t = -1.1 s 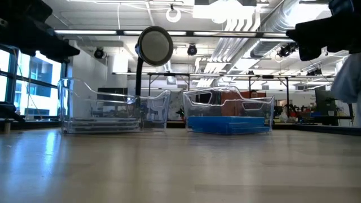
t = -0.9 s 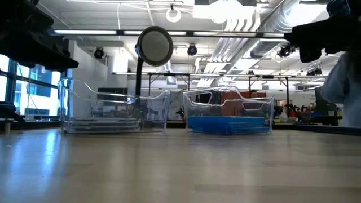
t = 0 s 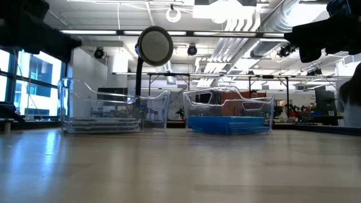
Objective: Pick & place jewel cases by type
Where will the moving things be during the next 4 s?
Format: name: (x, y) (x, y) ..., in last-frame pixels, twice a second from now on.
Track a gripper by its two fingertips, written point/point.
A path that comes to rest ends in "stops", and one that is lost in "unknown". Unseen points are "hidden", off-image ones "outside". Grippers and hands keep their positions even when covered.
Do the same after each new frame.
robot's left gripper: (76, 36)/(64, 30) (68, 32)/(51, 24) stops

